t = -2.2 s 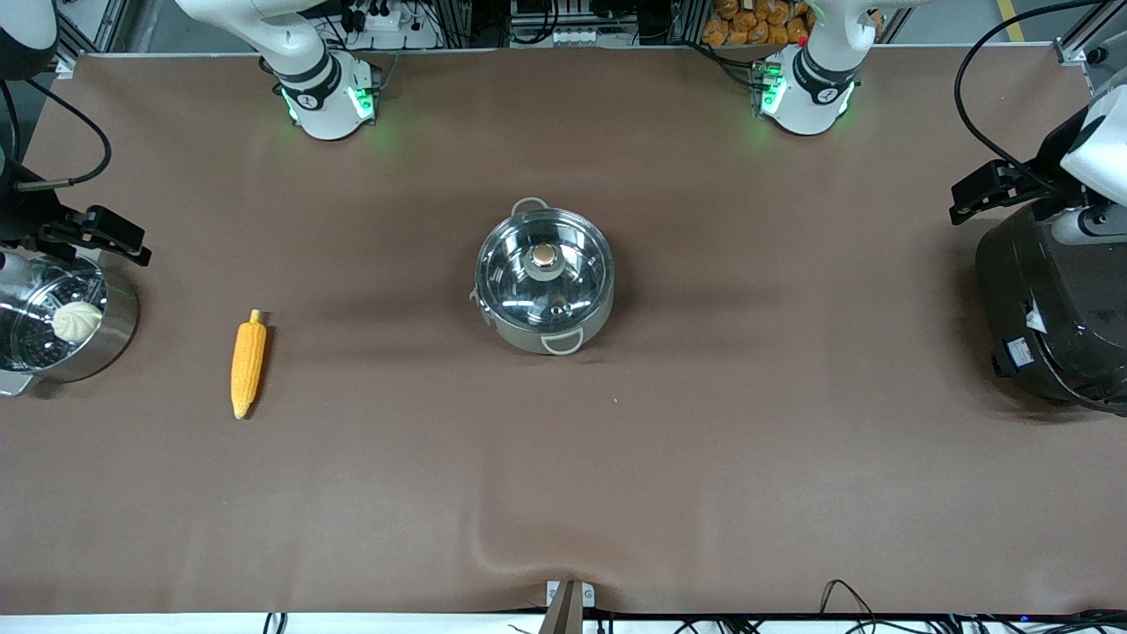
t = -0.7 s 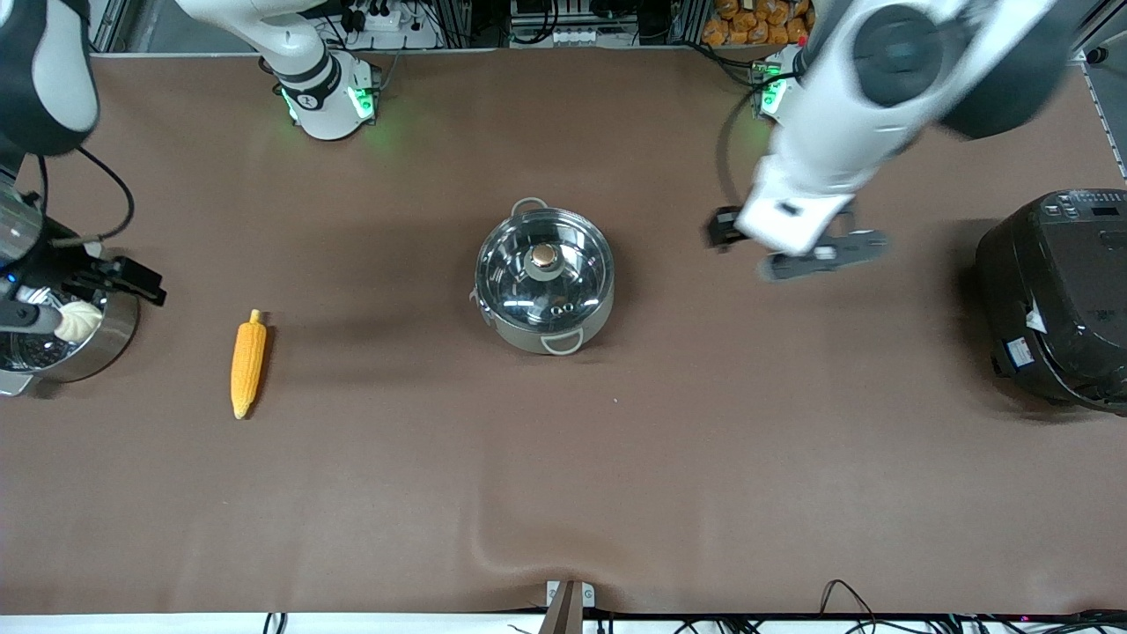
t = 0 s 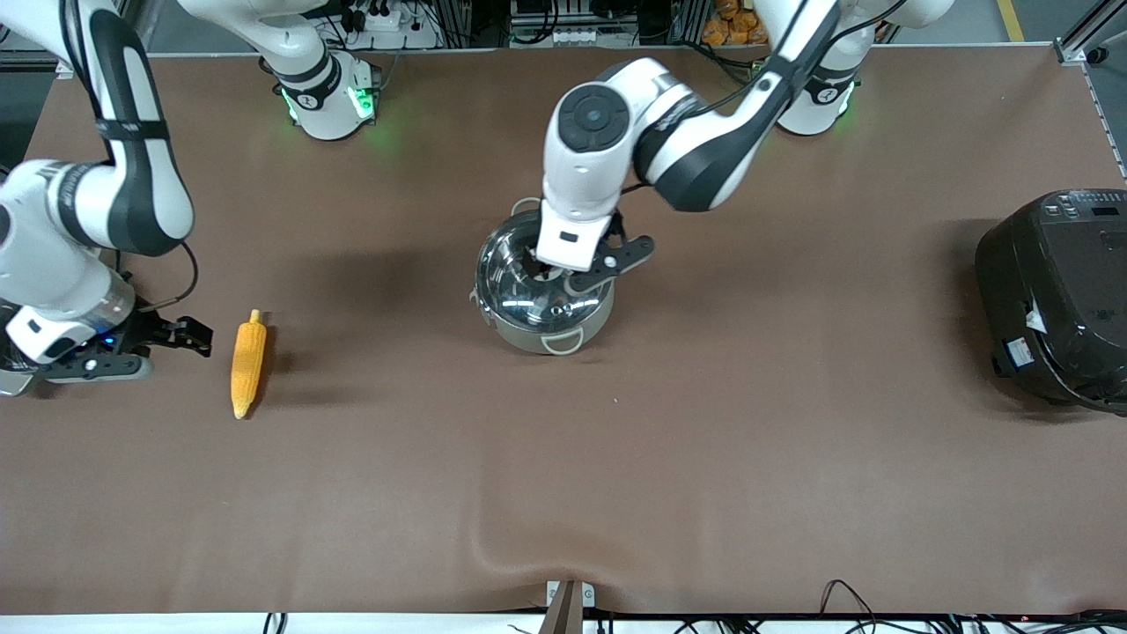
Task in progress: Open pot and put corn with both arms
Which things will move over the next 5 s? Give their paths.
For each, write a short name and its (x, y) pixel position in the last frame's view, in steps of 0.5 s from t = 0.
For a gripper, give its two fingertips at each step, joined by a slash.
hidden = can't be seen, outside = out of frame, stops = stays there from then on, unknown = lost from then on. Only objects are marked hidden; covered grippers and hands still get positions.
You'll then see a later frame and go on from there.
yellow corn cob: (248, 365) (248, 365) (248, 365) (248, 365) (250, 365) (250, 364) (242, 362) (239, 356) (321, 321) (415, 289) (495, 268)
glass pot lid with knob: (544, 266) (544, 266) (544, 266) (544, 266) (544, 264) (576, 262) (692, 285) (838, 326) (821, 315) stops
robot's left gripper: (545, 275)/(593, 249) (526, 273)/(567, 249) (525, 275)/(562, 254) (528, 273)/(557, 256) (531, 271)/(554, 258) (532, 257)/(558, 243) (729, 297)/(758, 282) (837, 327)/(864, 318) (820, 315)/(843, 307) stops
robot's right gripper: (147, 355)/(204, 352) (185, 367)/(237, 363) (206, 378)/(255, 372) (218, 375)/(265, 370) (229, 373)/(274, 366) (247, 373)/(267, 369) (248, 378)/(263, 374) (245, 370)/(260, 367) (332, 330)/(349, 329) (432, 291)/(453, 292) (487, 284)/(506, 285)

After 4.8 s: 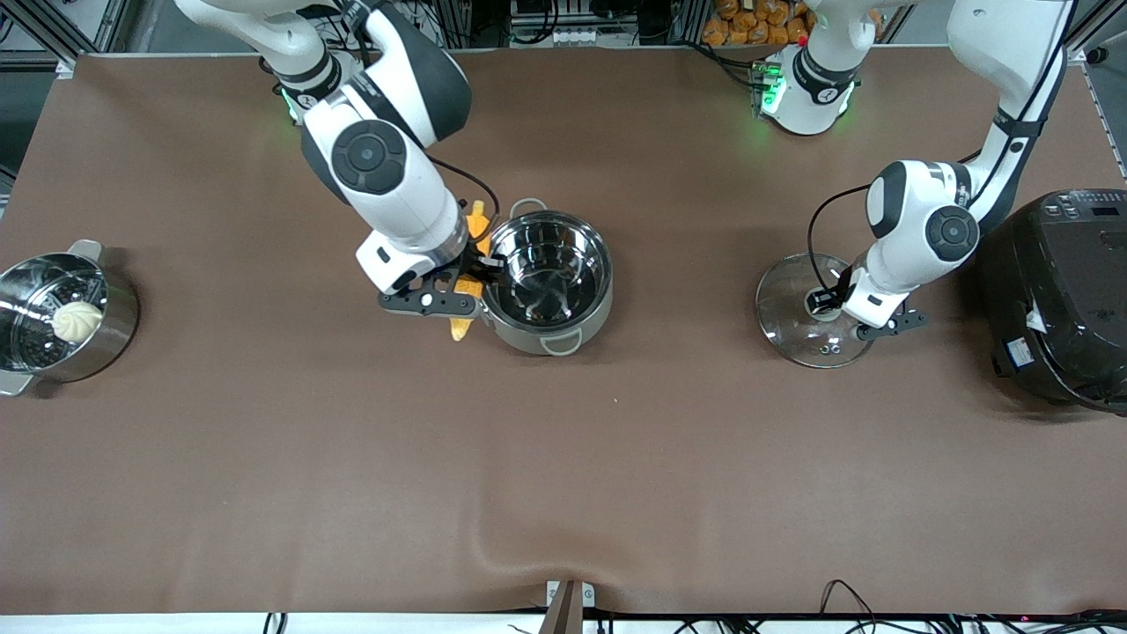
yellow corn cob: (468, 271) (524, 266) (540, 268) (548, 270) (551, 271) stops
robot's left gripper: (815, 311)/(837, 305) (825, 330)/(867, 319) (890, 334)/(941, 321) (940, 307)/(999, 290) (945, 283)/(1005, 266) (963, 276)/(1025, 258) (993, 254)/(1061, 241) (992, 243)/(1061, 231) (989, 236)/(1059, 226) (982, 232)/(1054, 223) (990, 220)/(1063, 212)
robot's right gripper: (466, 284)/(486, 285) (519, 275)/(538, 276) (531, 267)/(549, 268) (541, 265)/(559, 266) (543, 268)/(562, 269) (530, 271)/(571, 273) (515, 288)/(564, 294) (399, 266)/(458, 277) (184, 255)/(253, 258) (36, 255)/(110, 257) (37, 258)/(109, 259)

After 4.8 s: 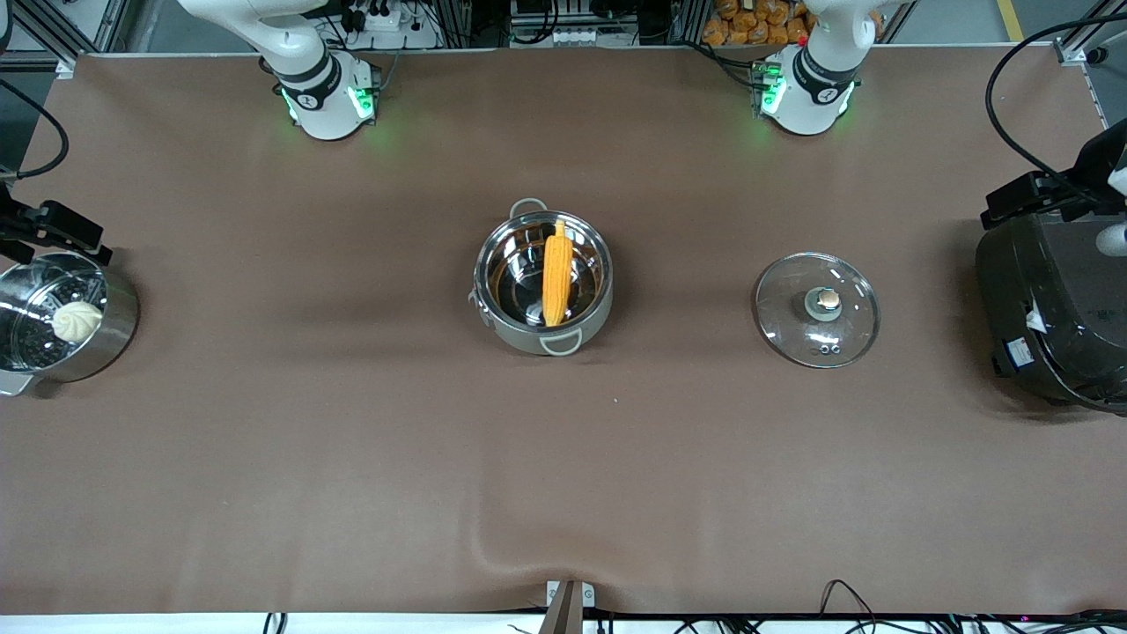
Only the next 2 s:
robot's left gripper: (986, 224)/(1059, 215) (989, 219)/(1061, 213) (976, 218)/(1050, 215) (956, 216)/(1030, 216) (959, 217)/(1033, 216)
robot's right gripper: (34, 258)/(106, 260) (43, 257)/(115, 257) (58, 246)/(127, 246) (61, 230)/(130, 229) (65, 223)/(134, 221)

